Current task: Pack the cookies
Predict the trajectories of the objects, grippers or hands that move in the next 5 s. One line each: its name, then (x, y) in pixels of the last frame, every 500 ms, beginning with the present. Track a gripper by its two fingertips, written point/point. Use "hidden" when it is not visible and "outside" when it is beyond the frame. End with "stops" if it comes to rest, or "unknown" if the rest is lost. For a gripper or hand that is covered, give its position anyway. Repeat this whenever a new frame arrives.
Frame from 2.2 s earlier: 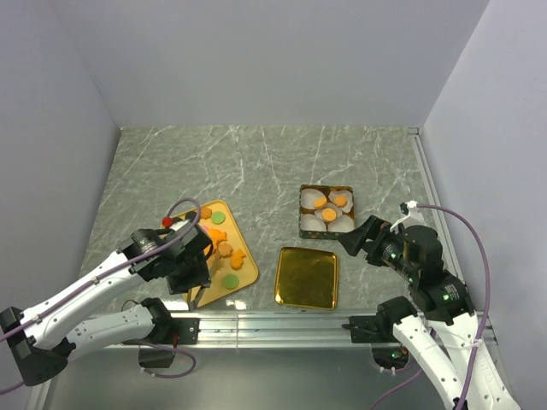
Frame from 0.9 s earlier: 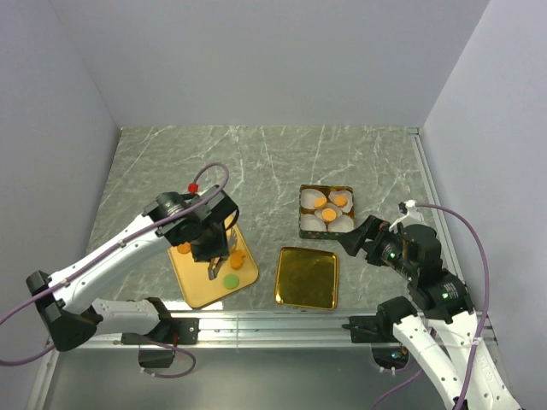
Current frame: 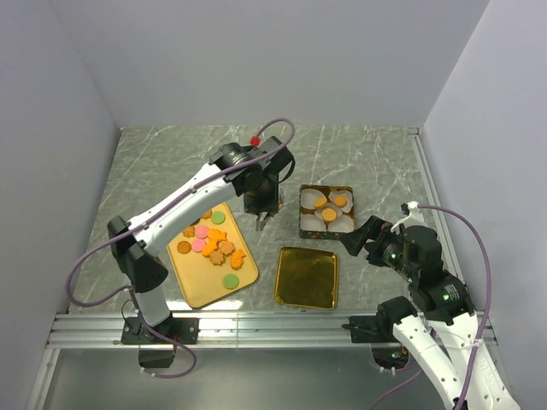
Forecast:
metal tongs: (268, 215) (288, 219) (304, 223) (308, 227) (308, 223) (308, 218) (284, 217) (241, 240) (214, 263) (207, 273) (206, 278)
round orange cookie: (280, 206) (300, 211) (317, 217) (320, 223) stops
robot's left gripper: (261, 214)/(272, 214) (288, 215)/(298, 216) (299, 222)/(310, 223) (301, 225)/(312, 227) (298, 224)/(312, 227) (299, 218)/(313, 220) (279, 213)/(294, 214) (222, 246)/(239, 246) (204, 266)/(220, 264) (197, 278)/(213, 275) (196, 282)/(211, 279)

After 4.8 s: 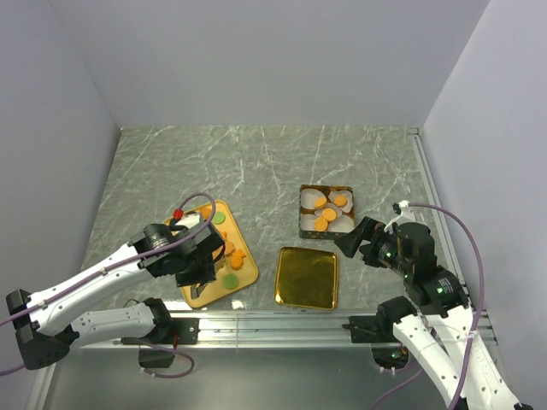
metal tongs: (206, 277) (207, 279) (210, 273) (224, 257) (248, 231) (279, 219) (302, 219) (316, 225) (323, 228) stops
flower-shaped orange cookie: (217, 257) (218, 256) (221, 251) (235, 234) (259, 209) (292, 201) (318, 205) (333, 214) (341, 217) (343, 220) (343, 227)
robot's left gripper: (196, 281)/(211, 278) (197, 282)/(212, 279) (200, 279)/(212, 277) (214, 260)/(225, 258) (240, 232)/(251, 232) (274, 216)/(286, 216) (299, 222)/(310, 224) (313, 229)/(324, 230) (321, 230)/(331, 232) stops
robot's right gripper: (336, 240)/(359, 248) (336, 241)/(358, 248) (336, 241)/(358, 248) (336, 240)/(359, 248) (339, 240)/(361, 248) (342, 238)/(365, 246) (357, 230)/(379, 241) (356, 229)/(378, 242) (357, 232)/(379, 244) stops

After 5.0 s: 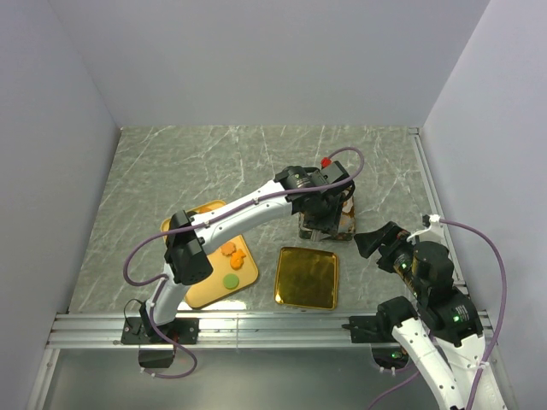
metal tongs: (327, 227) (325, 224) (271, 192) (182, 178) (163, 175) (167, 186) (170, 188) (170, 185) (168, 181) stops
robot's left gripper: (321, 231)/(334, 234) (319, 227)/(333, 229) (269, 192)/(284, 192) (180, 184)/(195, 180) (157, 185)/(170, 179) (161, 192)/(171, 187) (168, 195)/(180, 189) (162, 188)/(180, 177) (145, 183)/(167, 168) (148, 197)/(171, 182) (152, 201)/(174, 187)
robot's right gripper: (357, 235)/(379, 247) (356, 236)/(378, 247) (352, 237)/(375, 247) (345, 235)/(367, 244) (342, 231)/(365, 240) (350, 229)/(372, 243) (348, 240)/(373, 257) (311, 255)/(339, 262) (276, 259)/(303, 259) (267, 263)/(282, 262) (274, 268)/(276, 268)

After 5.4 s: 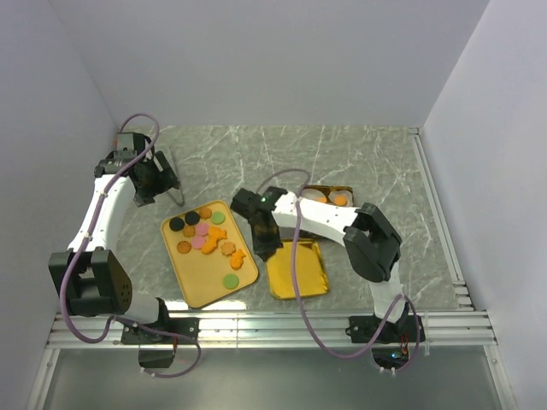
green Christmas tin lid with gold inside: (297, 269) (268, 212) (257, 147) (252, 138) (249, 137) (244, 136) (239, 136) (241, 140) (241, 137) (250, 141) (307, 155)
robot's left gripper: (154, 200)/(177, 187) (165, 187)/(186, 173) (212, 162)/(214, 145) (232, 152)/(222, 134) (232, 150)/(221, 132) (230, 144)/(219, 131) (224, 137)/(221, 134) (227, 139)/(226, 137) (228, 137)/(227, 135) (237, 142)/(236, 136) (258, 165)/(261, 154)
robot's right gripper: (266, 260)/(266, 260) (249, 198)/(249, 198) (272, 126)/(272, 126) (275, 111)/(275, 111) (271, 109)/(271, 109) (261, 105)/(261, 105) (268, 113)/(268, 114) (261, 128)/(256, 142) (262, 147)/(262, 153) (267, 150)/(267, 153) (306, 165)/(307, 167)

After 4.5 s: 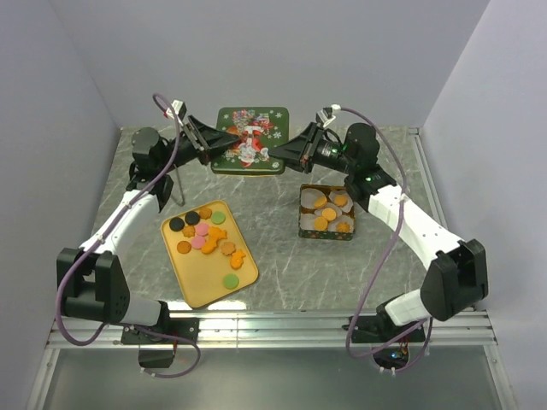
round orange cookie: (320, 225) (320, 225) (320, 225) (321, 224) (321, 224) (321, 224) (315, 224) (288, 224) (274, 224) stops
flower-shaped orange cookie: (343, 227) (343, 227) (343, 227) (343, 227) (344, 227) (344, 227) (337, 230) (310, 229) (296, 227) stops
green Christmas tin lid with gold inside: (250, 141) (310, 156) (359, 158) (379, 163) (379, 171) (378, 172) (378, 173) (367, 173) (330, 178) (296, 182) (275, 186)
square cookie tin with paper cups: (327, 212) (327, 212) (327, 212) (327, 212) (327, 212) (327, 212) (322, 214) (295, 212) (281, 212) stops
robot's left gripper: (239, 144)/(239, 137) (260, 167)/(263, 157) (283, 191)/(293, 186) (288, 211)/(299, 211) (288, 209)/(301, 210) (296, 210)/(307, 211) (295, 212)/(298, 212) (268, 215)/(270, 215) (244, 214)/(255, 214) (203, 199)/(219, 190) (224, 209)/(234, 198)
robot's right gripper: (269, 152)/(269, 154) (316, 166)/(316, 168) (367, 167)/(368, 169) (380, 176)/(381, 178) (379, 179)/(380, 181) (378, 180)/(379, 182) (377, 180)/(379, 182) (368, 180)/(369, 182) (333, 186)/(334, 188) (305, 192)/(306, 194) (282, 189)/(282, 190)

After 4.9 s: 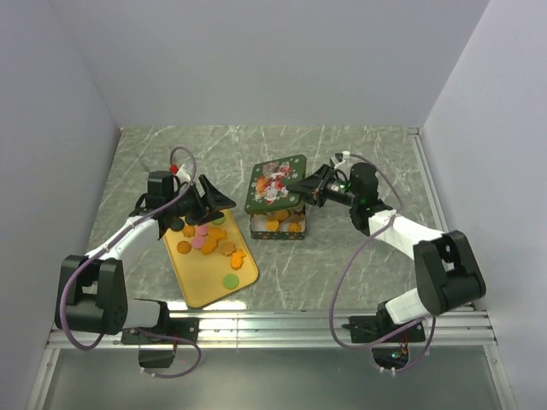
round orange cookie: (272, 225) (272, 225) (272, 225) hidden hidden hidden hidden (286, 225) stops
flower-shaped orange cookie: (294, 227) (294, 227) (294, 227) (295, 228) hidden hidden hidden (308, 227) stops
green Christmas tin lid with gold inside: (276, 184) (270, 191) (269, 195) (274, 202) (286, 205) (289, 205) (289, 205) (291, 198) stops
square cookie tin with paper cups: (279, 212) (279, 212) (279, 212) (279, 213) (287, 213) (290, 213) stops
robot's left gripper: (223, 214)/(234, 203) (228, 213)/(237, 202) (246, 207)/(255, 197) (250, 216)/(262, 208) (260, 214)/(273, 207) (262, 215)/(275, 209) (263, 216)/(276, 210) (264, 219)/(278, 214) (266, 222)/(279, 218) (256, 223)/(271, 219) (254, 165)/(271, 162)
robot's right gripper: (286, 187)/(287, 189) (279, 191)/(279, 193) (278, 195)/(279, 197) (280, 204)/(281, 206) (288, 217)/(294, 224) (293, 216)/(305, 226) (302, 221)/(317, 231) (320, 222)/(336, 232) (320, 197)/(332, 208) (318, 183)/(328, 193) (327, 237)/(328, 238)

